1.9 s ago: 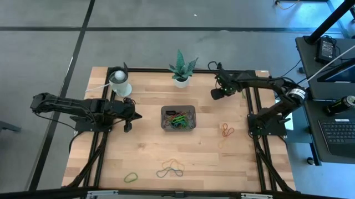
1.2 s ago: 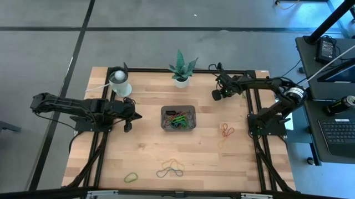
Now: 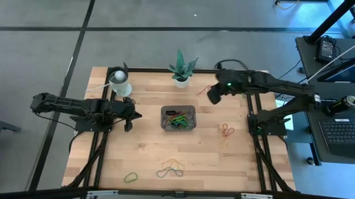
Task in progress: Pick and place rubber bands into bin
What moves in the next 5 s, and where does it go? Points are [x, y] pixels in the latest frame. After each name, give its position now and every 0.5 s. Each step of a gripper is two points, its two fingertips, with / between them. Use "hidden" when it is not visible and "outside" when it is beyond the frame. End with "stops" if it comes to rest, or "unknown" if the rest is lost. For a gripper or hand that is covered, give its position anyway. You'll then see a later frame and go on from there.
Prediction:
red rubber band: [205, 90] hidden hidden hidden [180, 118] stops
robot's right gripper: [212, 88]/[212, 88] [186, 106]/[186, 106] [182, 118]/[182, 118] [182, 121]/[183, 120] [183, 117]/[184, 114] [201, 105]/[203, 102] [222, 116]/[224, 114] [233, 126]/[233, 126] [230, 134]/[232, 133] stops

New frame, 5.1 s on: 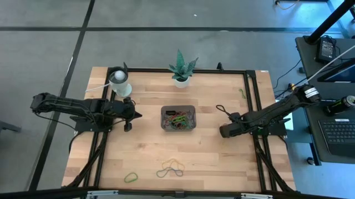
robot's left gripper: [142, 116]/[142, 116] [142, 115]/[142, 115] [142, 115]/[142, 115] [142, 115]/[142, 115] [142, 115]/[142, 115] [143, 115]/[143, 115] [143, 115]/[143, 115] [143, 115]/[143, 115] [143, 115]/[143, 115] [146, 118]/[146, 118] [162, 138]/[162, 138]
robot's right gripper: [231, 132]/[234, 132] [235, 132]/[235, 132] [235, 120]/[235, 120] [232, 108]/[232, 108] [204, 105]/[204, 105] [179, 110]/[179, 110] [177, 118]/[177, 118] [180, 120]/[180, 120] [185, 112]/[185, 112] [214, 119]/[214, 119] [220, 127]/[220, 127]

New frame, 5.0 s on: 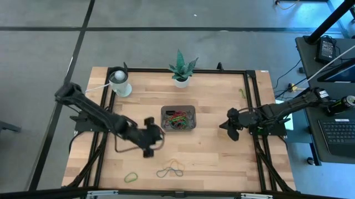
blue rubber band: [170, 172] [170, 172] [170, 172] [169, 172] [168, 172] [169, 160] [175, 126] [181, 110] [183, 115] [182, 119] [181, 119]
robot's left gripper: [162, 138]/[162, 138] [167, 165]/[167, 165] [161, 173]/[162, 177] [161, 170]/[162, 177] [160, 175]/[160, 175] [162, 163]/[162, 163] [170, 120]/[170, 120] [179, 109]/[179, 109] [179, 118]/[179, 118] [179, 120]/[179, 121] [179, 113]/[179, 117]
robot's right gripper: [220, 127]/[220, 127] [221, 129]/[221, 129] [221, 130]/[221, 130] [222, 130]/[222, 130] [222, 130]/[222, 130] [221, 128]/[221, 128] [221, 127]/[221, 127] [220, 123]/[220, 123] stops

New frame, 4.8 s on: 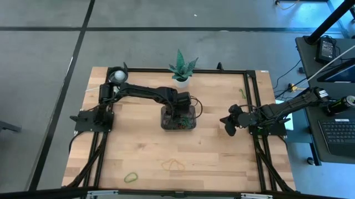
robot's left gripper: [179, 117]/[179, 119] [179, 108]/[180, 112] [146, 129]/[147, 131] [131, 160]/[135, 163] [129, 173]/[131, 177] [130, 176]/[130, 177] [132, 173]/[132, 173] [146, 144]/[146, 144] [173, 112]/[173, 112] [182, 120]/[182, 120] [182, 119]/[183, 121]

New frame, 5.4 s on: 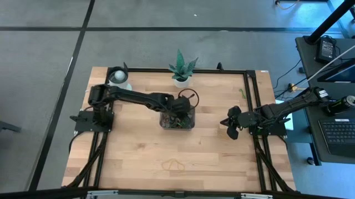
robot's left gripper: [184, 113]/[186, 116] [173, 111]/[173, 111] [153, 115]/[154, 115] [144, 113]/[144, 113] stops
robot's right gripper: [221, 124]/[221, 124] [219, 122]/[219, 121] [212, 104]/[212, 104] [225, 83]/[225, 83] [237, 88]/[240, 88] [242, 98]/[247, 97] [241, 97]/[245, 97] [241, 97]/[241, 97] [235, 95]/[235, 95] [213, 93]/[213, 93] [182, 102]/[182, 102]

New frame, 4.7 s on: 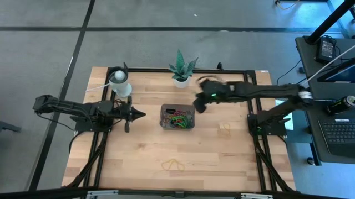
robot's left gripper: [146, 114]/[146, 114] [144, 112]/[144, 112] [144, 112]/[144, 112] [144, 114]/[144, 114] [143, 112]/[143, 112] [151, 121]/[151, 121] [169, 144]/[169, 144] [175, 159]/[175, 165] [172, 160]/[173, 166] [173, 162]/[173, 162] [176, 151]/[176, 151]
robot's right gripper: [197, 96]/[197, 96] [179, 108]/[179, 108] [181, 121]/[181, 121] [179, 121]/[181, 119] [181, 117]/[183, 113] [204, 115]/[205, 113] [216, 126]/[216, 126] [218, 133]/[218, 133] [220, 137]/[220, 136] stops

